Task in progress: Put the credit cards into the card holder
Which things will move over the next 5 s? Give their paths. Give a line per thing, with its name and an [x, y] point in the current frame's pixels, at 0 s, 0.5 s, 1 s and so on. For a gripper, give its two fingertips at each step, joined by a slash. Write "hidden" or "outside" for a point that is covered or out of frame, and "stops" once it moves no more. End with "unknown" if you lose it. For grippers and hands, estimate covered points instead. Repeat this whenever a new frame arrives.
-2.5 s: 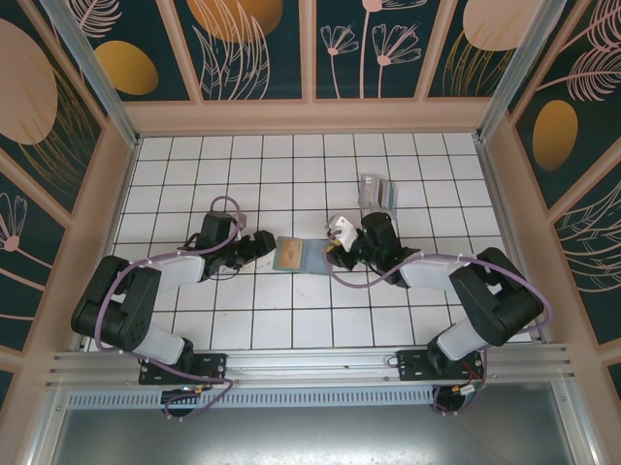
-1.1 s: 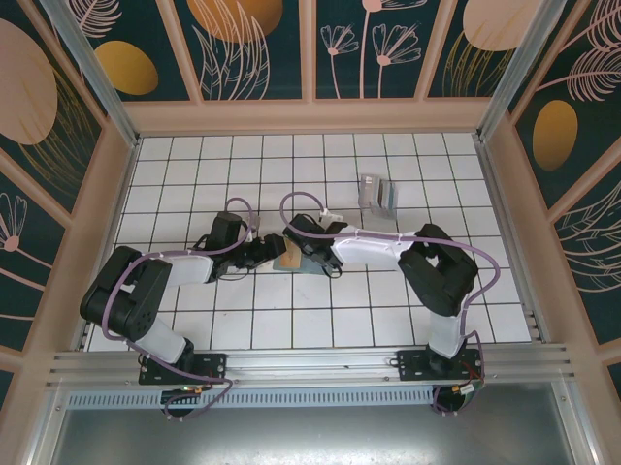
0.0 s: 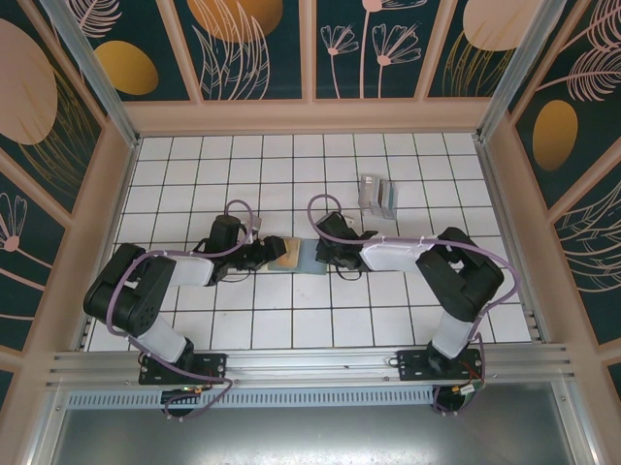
green card holder wallet: [297, 256] [278, 255] [282, 255] [280, 256] [282, 254] [285, 254] [286, 254] [286, 254] [287, 254] [287, 254] [292, 251]
robot's left gripper: [276, 256]/[288, 249] [277, 243]/[289, 236] [259, 241]/[277, 233] [253, 258]/[270, 248] [263, 243]/[279, 234] [275, 241]/[291, 235] [273, 241]/[290, 234] [273, 237]/[290, 231] [276, 239]/[290, 234] [282, 237]/[291, 233] [281, 237]/[289, 234]
robot's right gripper: [325, 251]/[328, 252] [304, 247]/[307, 248] [312, 244]/[315, 245] [308, 244]/[311, 246] [299, 245]/[302, 246] [302, 242]/[310, 246] [304, 246]/[314, 245] [299, 245]/[315, 242] [323, 244]/[337, 244] [300, 243]/[314, 243] [294, 245]/[310, 243]

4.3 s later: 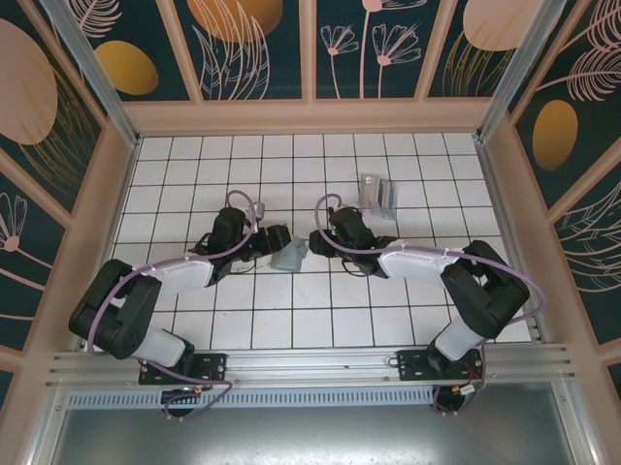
green card holder wallet: [287, 254] [286, 254] [302, 246] stops
robot's right gripper: [314, 239]/[328, 239] [290, 248]/[306, 245] [311, 245]/[327, 243] [331, 241]/[347, 242] [339, 240]/[343, 241] [323, 232]/[335, 236] [309, 233]/[322, 236] [322, 238]/[326, 238] [323, 236]/[324, 236] [314, 238]/[314, 238] [308, 234]/[309, 234]

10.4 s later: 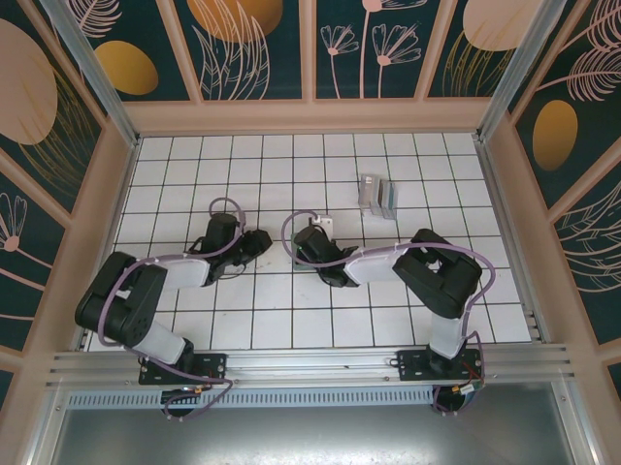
green card holder wallet: [308, 253] [310, 260] [309, 259] [305, 259] [304, 259] [304, 260] [303, 259] [303, 259] [303, 260] [303, 260] [299, 263]
robot's left gripper: [264, 245]/[271, 240] [251, 243]/[259, 237] [248, 241]/[256, 234] [246, 241]/[254, 235] [247, 244]/[255, 238] [248, 250]/[255, 244] stops
robot's right gripper: [308, 244]/[308, 244] [309, 254]/[309, 254] [312, 253]/[312, 253] [310, 244]/[310, 244] [304, 248]/[305, 248] [304, 252]/[304, 252] [304, 246]/[304, 246] [303, 247]/[303, 247] [302, 248]/[302, 248] [302, 251]/[302, 251] [297, 256]/[298, 256]

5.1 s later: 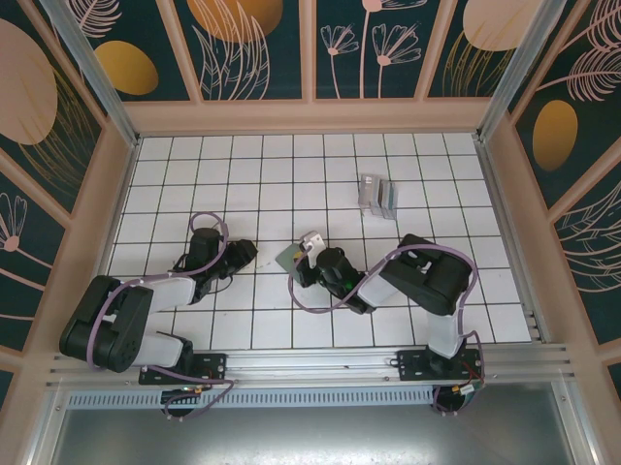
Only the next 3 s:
robot's left gripper: [247, 254]/[255, 248] [240, 245]/[252, 237] [198, 215]/[228, 203] [168, 228]/[204, 222] [156, 216]/[191, 207] stops
robot's right gripper: [298, 256]/[298, 256] [299, 249]/[308, 244] [344, 200]/[379, 189] [428, 213]/[464, 223] [435, 222]/[468, 232] [424, 209]/[457, 216] [424, 209]/[457, 216]

